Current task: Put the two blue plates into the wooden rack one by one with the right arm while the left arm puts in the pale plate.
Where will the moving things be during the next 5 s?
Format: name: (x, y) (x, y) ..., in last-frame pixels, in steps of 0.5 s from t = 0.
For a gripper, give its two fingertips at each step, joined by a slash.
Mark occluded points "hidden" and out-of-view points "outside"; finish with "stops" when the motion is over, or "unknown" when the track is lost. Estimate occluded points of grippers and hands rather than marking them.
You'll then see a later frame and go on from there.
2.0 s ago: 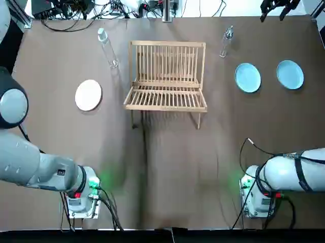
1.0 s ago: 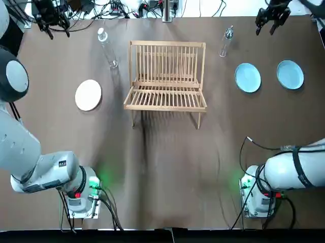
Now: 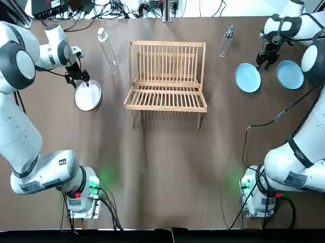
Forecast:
pale plate: (88, 95) (88, 95) (88, 95) (89, 91) (81, 75) (97, 66) (127, 77) (141, 84) (143, 87) (146, 90) (146, 90)
blue plate: (248, 78) (248, 78) (248, 78) (249, 74) (234, 71) (205, 74) (187, 82) (188, 82) (192, 76) (196, 72) (193, 86)
left gripper: (75, 88)/(88, 86) (71, 93)/(82, 93) (76, 95)/(80, 95) (76, 90)/(78, 90) (66, 76)/(68, 76) (79, 68)/(81, 68) (109, 78)/(111, 77) (124, 84)/(126, 83) (120, 79)/(128, 75) (115, 72)/(129, 65) (88, 47)/(105, 42)
right gripper: (257, 70)/(266, 70) (257, 77)/(262, 78) (258, 78)/(261, 78) (261, 72)/(263, 72) (248, 70)/(250, 70) (221, 74)/(223, 74) (204, 83)/(206, 83) (204, 82)/(206, 83) (209, 78)/(211, 79) (213, 75)/(215, 76) (208, 89)/(210, 90)

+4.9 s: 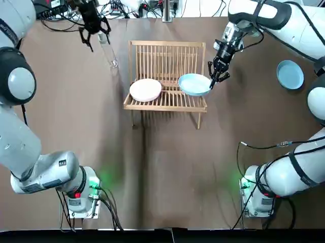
blue plate: (195, 85) (189, 90) (187, 93) stops
blue plate: (290, 75) (290, 75) (290, 75) (290, 75) (290, 75) (290, 75) (290, 75) (290, 75) (290, 75) (290, 77) (289, 83)
left gripper: (92, 52)/(110, 44) (75, 35)/(93, 35) (65, 22)/(86, 22) (59, 18)/(80, 17) (56, 18)/(76, 16) (53, 18)/(73, 16) stops
right gripper: (210, 88)/(212, 89) (204, 93)/(207, 94) (202, 94)/(205, 95) (202, 92)/(206, 94) (223, 66)/(228, 68) (264, 54)/(269, 56) (295, 59)/(300, 60) (298, 73)/(305, 75) (299, 81)/(305, 83) (299, 86)/(302, 87) (299, 85)/(301, 86)

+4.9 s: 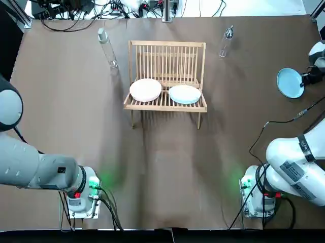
blue plate: (290, 83) (278, 83) (269, 82) (270, 77) (262, 73) (232, 77) (204, 78) (190, 82) (186, 86) (185, 89) (185, 90)
right gripper: (300, 86)/(303, 86) (288, 84)/(291, 84) (279, 81)/(281, 82) (280, 75)/(282, 76) (273, 72)/(275, 73) (246, 77)/(248, 77) (219, 81)/(221, 82) (205, 86)/(207, 87) (200, 90)/(202, 91) (199, 91)/(201, 92) (208, 83)/(211, 84)

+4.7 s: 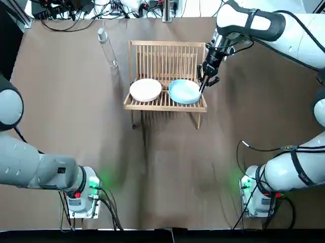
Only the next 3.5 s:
right gripper: (199, 92)/(202, 93) (215, 75)/(218, 76) (232, 58)/(235, 59) (250, 46)/(253, 48) (261, 37)/(266, 38) (266, 27)/(275, 28) (266, 25)/(281, 24) (266, 25)/(285, 24)

